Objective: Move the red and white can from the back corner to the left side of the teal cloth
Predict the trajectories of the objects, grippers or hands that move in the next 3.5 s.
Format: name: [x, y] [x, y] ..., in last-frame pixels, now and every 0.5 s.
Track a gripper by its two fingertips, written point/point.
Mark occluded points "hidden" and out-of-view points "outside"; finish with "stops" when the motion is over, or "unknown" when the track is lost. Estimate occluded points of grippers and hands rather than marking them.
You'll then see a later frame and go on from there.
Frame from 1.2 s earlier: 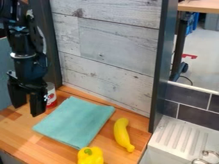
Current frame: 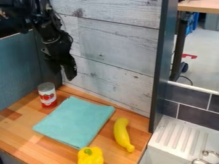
red and white can: [48, 96] [48, 96] [48, 96] [37, 104] [26, 113] [15, 122] [11, 126] [11, 127]
black robot gripper: [57, 72]/[71, 79] [59, 74]/[72, 81] [57, 79]/[69, 85] [41, 89]/[54, 95] [25, 99]/[40, 106] [9, 109]/[25, 117] [4, 108]/[20, 116] [6, 101]/[23, 108]

